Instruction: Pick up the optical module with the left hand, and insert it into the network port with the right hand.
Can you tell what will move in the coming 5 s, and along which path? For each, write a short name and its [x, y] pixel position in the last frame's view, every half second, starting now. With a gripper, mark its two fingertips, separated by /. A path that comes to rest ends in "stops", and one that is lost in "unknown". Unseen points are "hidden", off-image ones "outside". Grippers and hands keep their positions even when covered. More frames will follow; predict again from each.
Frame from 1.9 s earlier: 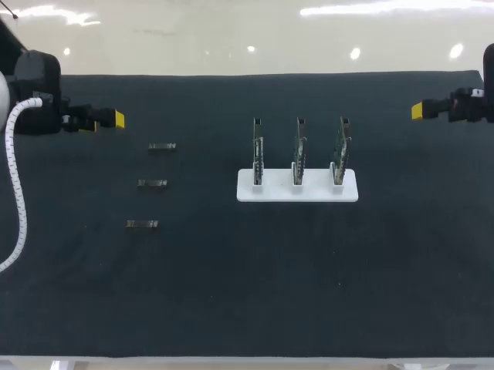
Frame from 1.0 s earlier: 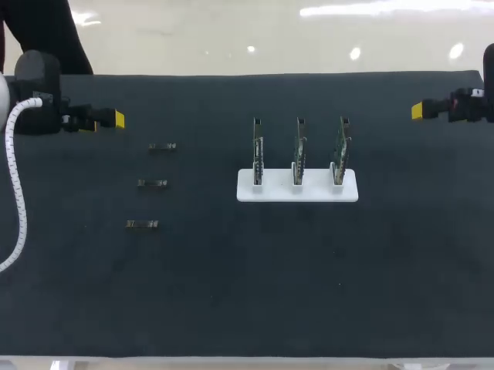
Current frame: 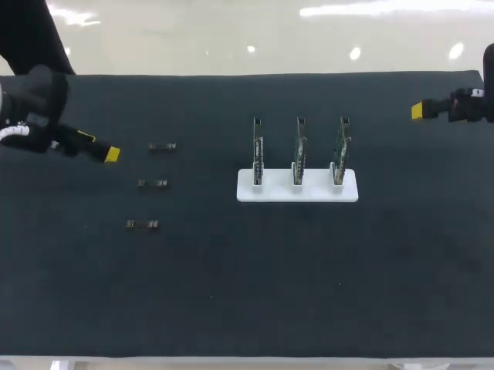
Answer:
robot's left gripper: [88, 142]/[119, 158] [93, 143]/[118, 168] [96, 140]/[119, 166] [90, 139]/[113, 165] [76, 140]/[98, 169] [74, 141]/[96, 169] [76, 154]/[84, 191] [110, 169]/[109, 210] [121, 182]/[119, 221] [128, 194]/[125, 231] [132, 202]/[129, 239]
robot's right gripper: [416, 116]/[450, 118] [411, 117]/[444, 114] [392, 116]/[418, 91] [359, 112]/[372, 77] [338, 121]/[343, 88] stops

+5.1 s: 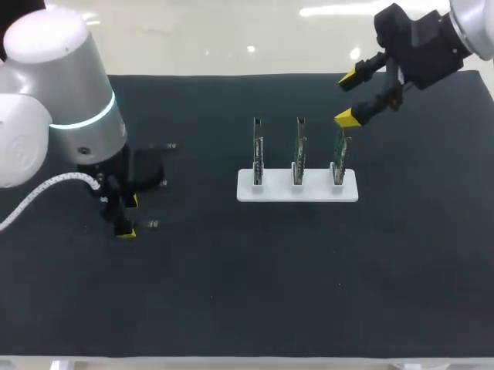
small metal optical module: [142, 224] [142, 224] [143, 222] [139, 196] [133, 170] [125, 147] [127, 145] [150, 135] [174, 124] [211, 113] [230, 110]
robot's left gripper: [132, 203]/[129, 240] [136, 209]/[134, 243] [136, 219]/[135, 235] [134, 203]/[133, 218] [129, 170]/[129, 187] [122, 144]/[121, 162] [120, 145]/[121, 164] [138, 135]/[139, 153] [179, 122]/[178, 139] [217, 110]/[216, 127] [235, 107]/[235, 125]

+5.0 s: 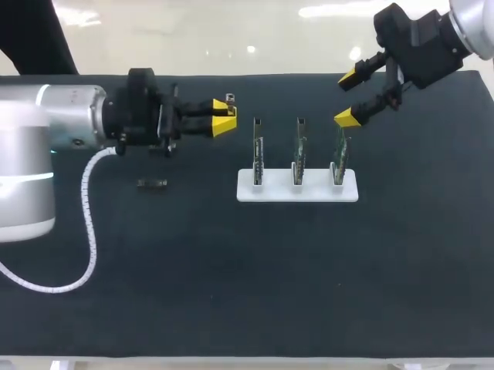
robot's right gripper: [340, 121]/[344, 88] [340, 121]/[344, 88] [333, 122]/[333, 87] [274, 101]/[282, 69] [248, 105]/[260, 72] [240, 116]/[252, 80] [235, 116]/[244, 89] [232, 112]/[237, 94] [229, 111]/[234, 94] [233, 110]/[237, 95] [234, 104]/[235, 98]

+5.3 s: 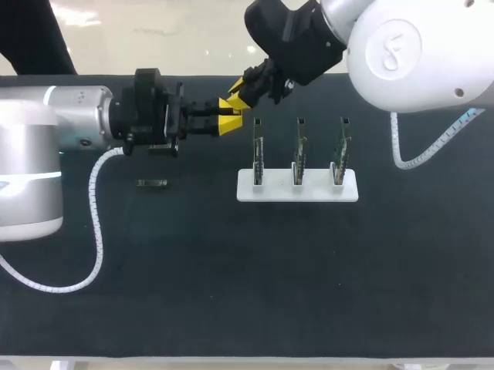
small metal optical module: [235, 109] [235, 109] [235, 109] [235, 109] [235, 109] [235, 109] [245, 104] [255, 98] [256, 94] [256, 99] [257, 104]
robot's left gripper: [241, 106]/[241, 123] [241, 106]/[241, 123] [241, 95]/[242, 128] [223, 99]/[225, 137] [183, 102]/[183, 140] [146, 98]/[141, 135] [144, 95]/[139, 132] stops
robot's right gripper: [233, 104]/[235, 98] [233, 104]/[235, 98] [232, 105]/[234, 99] [232, 105]/[234, 99] [232, 105]/[234, 99] [232, 105]/[234, 99] [233, 105]/[234, 99] [258, 91]/[259, 85] [252, 90]/[253, 84] [254, 96]/[255, 90] [255, 99]/[256, 94]

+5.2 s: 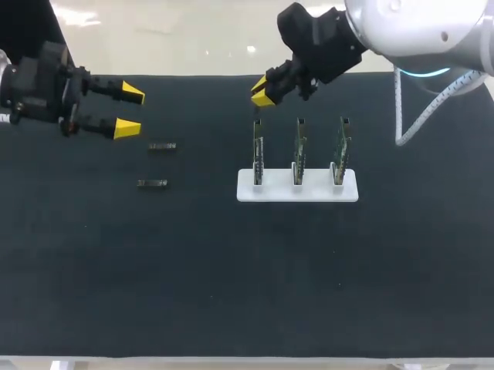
small metal optical module: [257, 106] [257, 107] [257, 108] [257, 108] [258, 108] [257, 110] [257, 111] [258, 113] [258, 116] [258, 119] [258, 122]
robot's right gripper: [256, 101]/[257, 95] [256, 102]/[257, 97] [256, 103]/[257, 97] [256, 102]/[256, 97] [258, 103]/[258, 97] [257, 104]/[257, 99] [255, 104]/[256, 90] [256, 95]/[257, 82] [256, 96]/[256, 96] [257, 102]/[257, 102] [258, 113]/[258, 112]

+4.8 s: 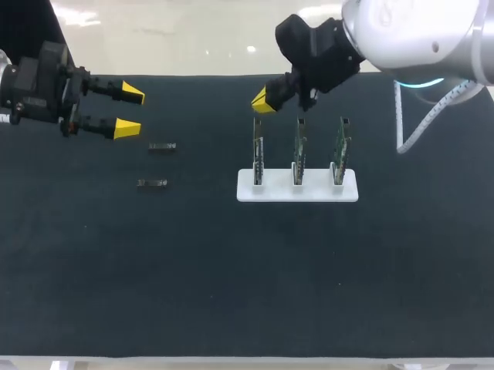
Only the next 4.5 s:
robot's left gripper: [143, 95]/[138, 132] [143, 95]/[138, 132] [143, 95]/[138, 132] [143, 95]/[138, 132] [143, 95]/[138, 132] [143, 95]/[138, 132] [143, 95]/[138, 132] [143, 95]/[138, 132] [143, 95]/[138, 132] [120, 93]/[115, 128]
robot's right gripper: [257, 108]/[257, 108] [257, 116]/[257, 116] [257, 118]/[257, 118] [257, 119]/[257, 118] [267, 98]/[267, 97] [309, 90]/[309, 90] [342, 91]/[342, 90] [345, 103]/[344, 84] [345, 113]/[343, 75] [345, 113]/[343, 75]

